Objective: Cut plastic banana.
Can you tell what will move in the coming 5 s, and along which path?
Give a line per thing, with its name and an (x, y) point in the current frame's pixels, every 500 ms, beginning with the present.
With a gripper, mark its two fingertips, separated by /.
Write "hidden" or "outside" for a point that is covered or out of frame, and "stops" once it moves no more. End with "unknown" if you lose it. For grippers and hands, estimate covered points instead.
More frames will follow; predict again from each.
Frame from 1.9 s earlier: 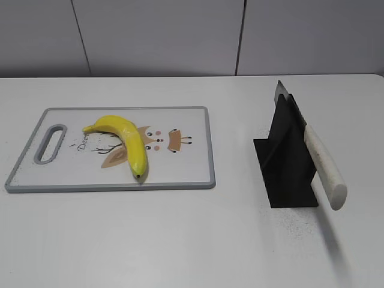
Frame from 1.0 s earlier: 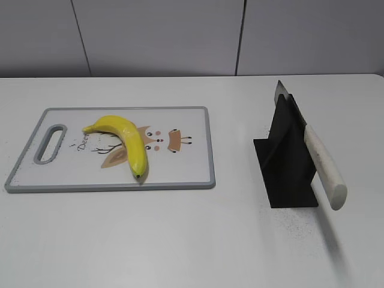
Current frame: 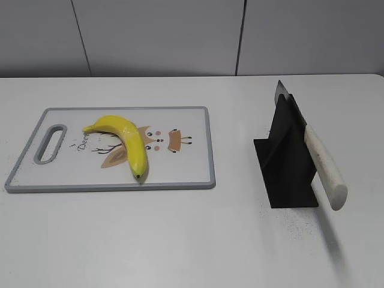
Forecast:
white-handled knife: (311, 140) (311, 140) (311, 140) (314, 140) (324, 131) (336, 94) (336, 23) (301, 0) (237, 6) (179, 26) (145, 42)
robot's left gripper: outside outside outside outside outside outside outside outside outside outside (73, 17)/(76, 45)
robot's right gripper: outside outside (319, 154)/(358, 150) (321, 189)/(336, 188) (339, 172)/(352, 172) (364, 128)/(379, 128) (374, 30)/outside (335, 17)/(346, 14) (277, 21)/(284, 15) (222, 38)/(225, 32) (204, 52)/(204, 44)

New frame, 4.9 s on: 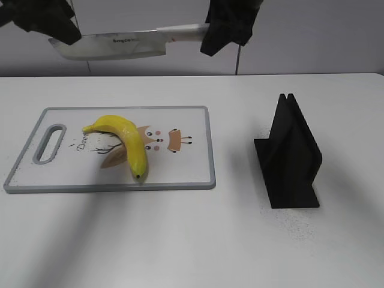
white-handled knife: (146, 42) (142, 43) (138, 47) (139, 93) (150, 123) (146, 102) (139, 73) (138, 52) (143, 38) (157, 20) (194, 3)
robot's left gripper: (69, 6)/(72, 35) (80, 34)/(82, 54) (80, 47)/(80, 49) (100, 99)/(100, 100) (118, 143)/(118, 144) (112, 133)/(112, 134) (100, 85)/(100, 86) (96, 65)/(97, 72) (99, 27)/(110, 55) outside outside
robot's right gripper: (207, 50)/(207, 43) (198, 51)/(197, 44) (194, 49)/(194, 42) (198, 97)/(198, 91) (203, 147)/(202, 142) (194, 121)/(194, 115) (193, 71)/(193, 63) (192, 55)/(193, 46) (190, 51)/(191, 44) (190, 45)/(192, 38) (223, 20)/(229, 16)

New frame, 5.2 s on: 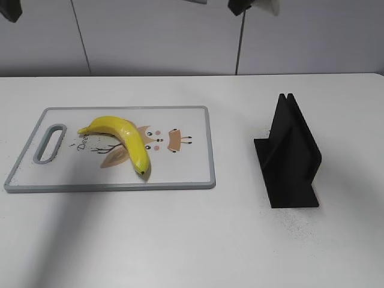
white-handled knife: (213, 0) (272, 9) (313, 51) (337, 84) (341, 98) (335, 105) (321, 113) (326, 109) (323, 112) stops
robot's left gripper: outside/(16, 15) outside outside outside stops
robot's right gripper: (234, 7)/(242, 3) (286, 22)/(297, 20) (328, 78)/(341, 77) (362, 119)/(375, 119) (379, 163)/outside (360, 150)/(374, 149) (331, 150)/(343, 150) (337, 144)/(349, 144) (333, 148)/(345, 149) stops

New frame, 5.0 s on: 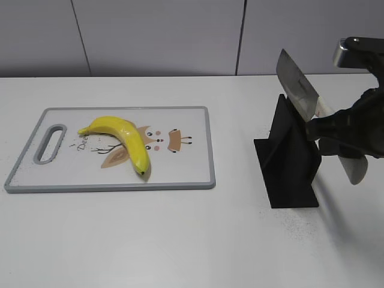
white-handled knife: (320, 114) (320, 116) (315, 126) (310, 134) stops
robot's right gripper: (331, 149)/(343, 149) (331, 149)/(343, 149) (324, 165)/(336, 165) (303, 155)/(348, 156) (327, 79)/(377, 74) outside outside stops

